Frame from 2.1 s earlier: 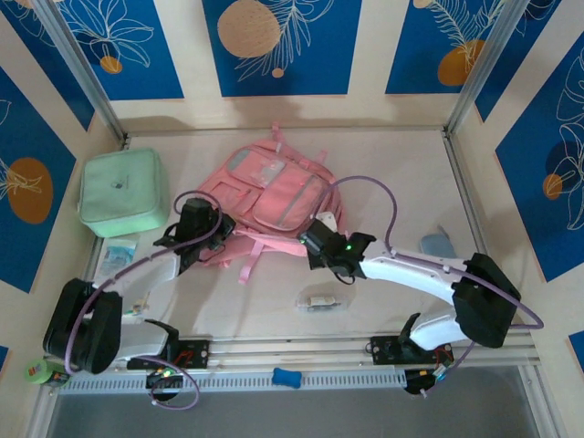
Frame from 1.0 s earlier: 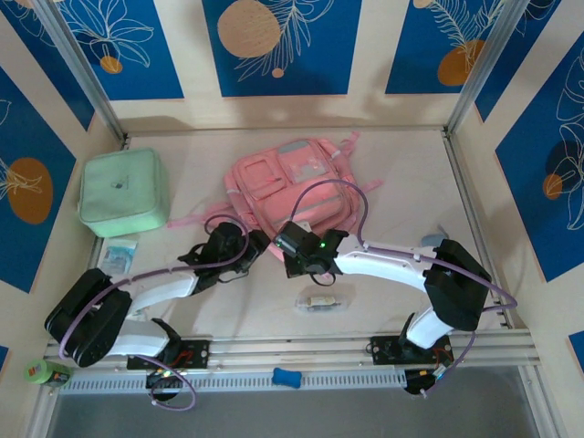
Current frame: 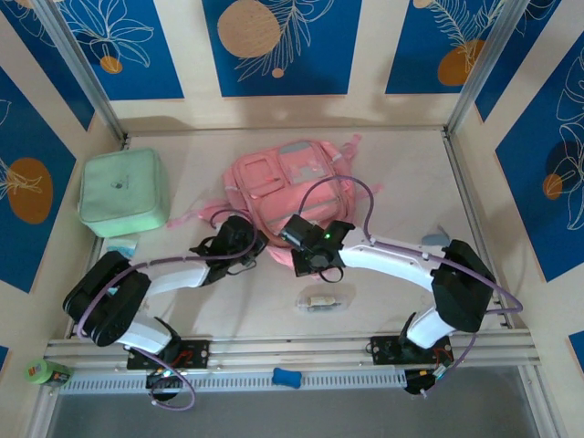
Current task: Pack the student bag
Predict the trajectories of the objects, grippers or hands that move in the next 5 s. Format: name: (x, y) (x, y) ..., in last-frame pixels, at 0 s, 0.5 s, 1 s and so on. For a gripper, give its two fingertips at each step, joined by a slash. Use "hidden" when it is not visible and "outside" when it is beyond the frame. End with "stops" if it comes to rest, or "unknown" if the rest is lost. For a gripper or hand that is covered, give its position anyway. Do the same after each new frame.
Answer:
robot's left gripper: (264, 238)/(264, 237) (249, 222)/(249, 221) (233, 207)/(243, 200) (253, 243)/(265, 233) (255, 245)/(267, 235) (250, 234)/(250, 234) (228, 219)/(228, 219) (215, 222)/(229, 212) (253, 258)/(268, 244) (267, 255)/(276, 245) (267, 248)/(267, 247)
robot's right gripper: (310, 262)/(310, 262) (322, 254)/(323, 254) (298, 256)/(298, 256) (297, 257)/(297, 257) (297, 259)/(297, 259) (305, 256)/(305, 256) (315, 255)/(315, 255) (303, 262)/(303, 262) (303, 262)/(303, 262) (303, 262)/(303, 262) (310, 258)/(310, 258)

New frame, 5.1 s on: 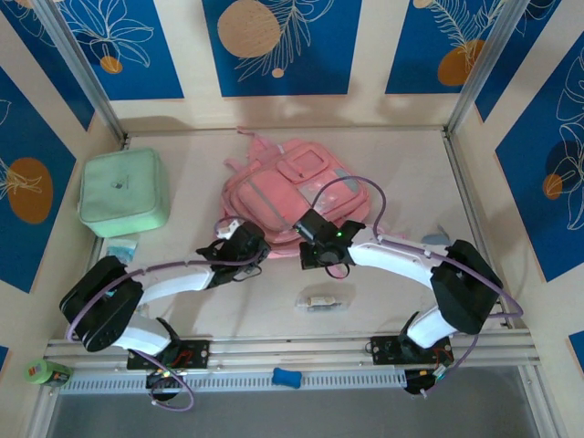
robot's left gripper: (263, 245)/(263, 245) (248, 241)/(250, 238) (241, 233)/(252, 227) (275, 242)/(284, 240) (274, 251)/(275, 250) (273, 251)/(274, 251) (268, 230)/(274, 229) (291, 228)/(304, 228) (303, 226)/(317, 228) (289, 235)/(303, 236) (284, 233)/(298, 234)
robot's right gripper: (314, 256)/(315, 256) (324, 252)/(324, 252) (326, 241)/(339, 245) (326, 221)/(340, 231) (323, 221)/(331, 226) (324, 216)/(325, 216) (329, 212)/(329, 212) (328, 214)/(328, 215) (329, 208)/(329, 208) (322, 217)/(327, 229) (314, 223)/(319, 232)

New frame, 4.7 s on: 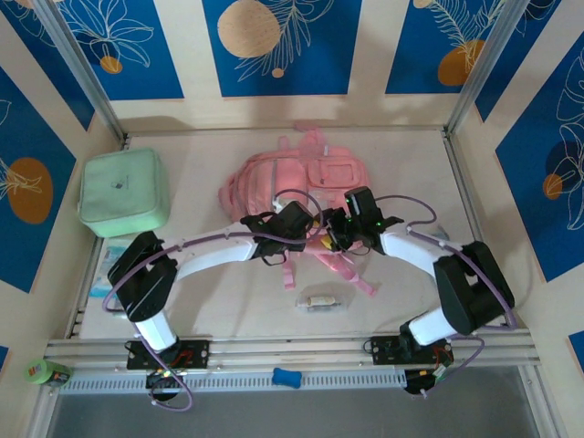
pink backpack: (298, 197) (298, 197) (298, 197) (298, 197) (298, 197) (299, 197) (303, 195) (310, 192) stops
robot's left gripper: (284, 234)/(298, 235) (284, 232)/(298, 232) (296, 225)/(309, 226) (297, 228)/(311, 230) (301, 226)/(311, 229) (303, 227)/(307, 228) (299, 229)/(301, 229) (285, 233)/(285, 233) stops
robot's right gripper: (316, 223)/(324, 237) (316, 225)/(317, 226) (319, 219)/(319, 220) (319, 220)/(319, 220) (318, 220)/(319, 220) (320, 219)/(320, 219) (328, 217)/(328, 218) (345, 202)/(345, 203) (339, 198)/(347, 210) (306, 219)/(314, 232) (311, 222)/(311, 222)

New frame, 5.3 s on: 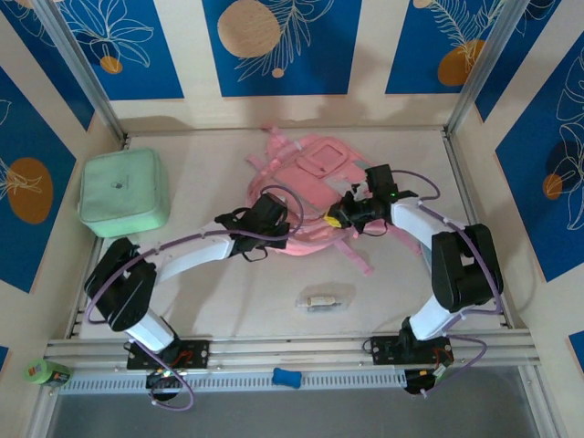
pink backpack: (315, 193) (308, 198) (308, 198) (306, 197) (297, 196) (297, 198) (291, 197) (292, 198) stops
robot's left gripper: (279, 233)/(280, 233) (274, 234)/(275, 234) (273, 237)/(273, 237) (273, 238)/(273, 238) (278, 237)/(278, 237) (271, 243)/(271, 243) (270, 244)/(270, 244) (268, 241)/(268, 241) (250, 218)/(250, 218) (246, 211)/(251, 211) (250, 234)/(267, 234)
robot's right gripper: (328, 218)/(328, 218) (336, 208)/(339, 211) (310, 232)/(321, 245) (307, 227)/(316, 239) (326, 218)/(326, 218) (350, 195)/(350, 195) (314, 207)/(322, 217) (307, 215)/(308, 215) (316, 207)/(317, 208) (317, 204)/(324, 214) (377, 203)/(399, 225)

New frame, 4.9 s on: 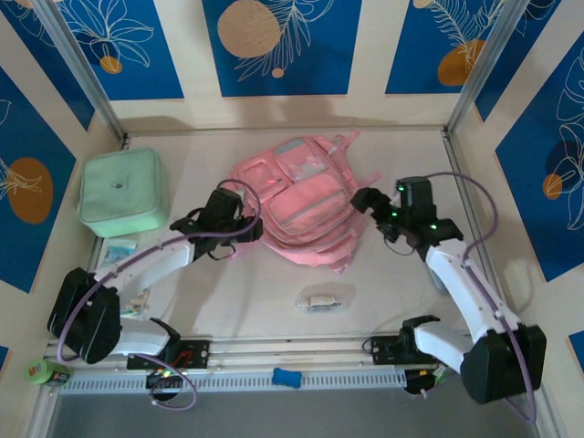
blue pencil case: (442, 262) (442, 262) (441, 261) (424, 254) (407, 249) (388, 247) (378, 247) (380, 246) (384, 239) stops
robot's left gripper: (243, 227)/(259, 227) (285, 254)/(305, 257) (299, 253)/(321, 257) (296, 249)/(323, 253) (295, 246)/(325, 250) (293, 243)/(323, 248) (289, 244)/(319, 248) (286, 243)/(317, 247) (281, 243)/(312, 248) (288, 205)/(316, 221) (300, 204)/(320, 226)
robot's right gripper: (356, 202)/(377, 221) (441, 227)/(457, 259) (449, 256)/(459, 288) (405, 248)/(420, 277) (407, 235)/(430, 259) (379, 238)/(405, 258) (366, 251)/(396, 265) (364, 254)/(393, 264) (369, 249)/(393, 260) (372, 242)/(395, 253) (369, 245)/(391, 255)

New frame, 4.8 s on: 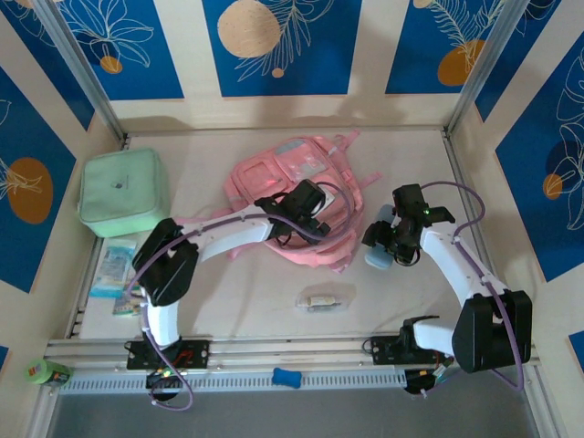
blue pencil case: (384, 237) (384, 236) (374, 231) (342, 224) (317, 220) (304, 213) (299, 203) hidden hidden hidden hidden
robot's left gripper: (299, 206)/(320, 228) (307, 207)/(316, 218) (306, 199)/(307, 199) (296, 182)/(297, 182) (293, 179)/(294, 180) (292, 179)/(293, 179) (290, 179)/(291, 179) (272, 195)/(287, 197) (231, 211)/(241, 205) (240, 213)/(246, 208) (241, 217)/(246, 212)
robot's right gripper: (370, 244)/(392, 255) (370, 245)/(391, 255) (364, 240)/(386, 249) (324, 232)/(345, 236) (306, 224)/(331, 226) (313, 245)/(326, 246) (304, 213)/(312, 215) (325, 232)/(337, 236) (308, 256)/(322, 260) stops

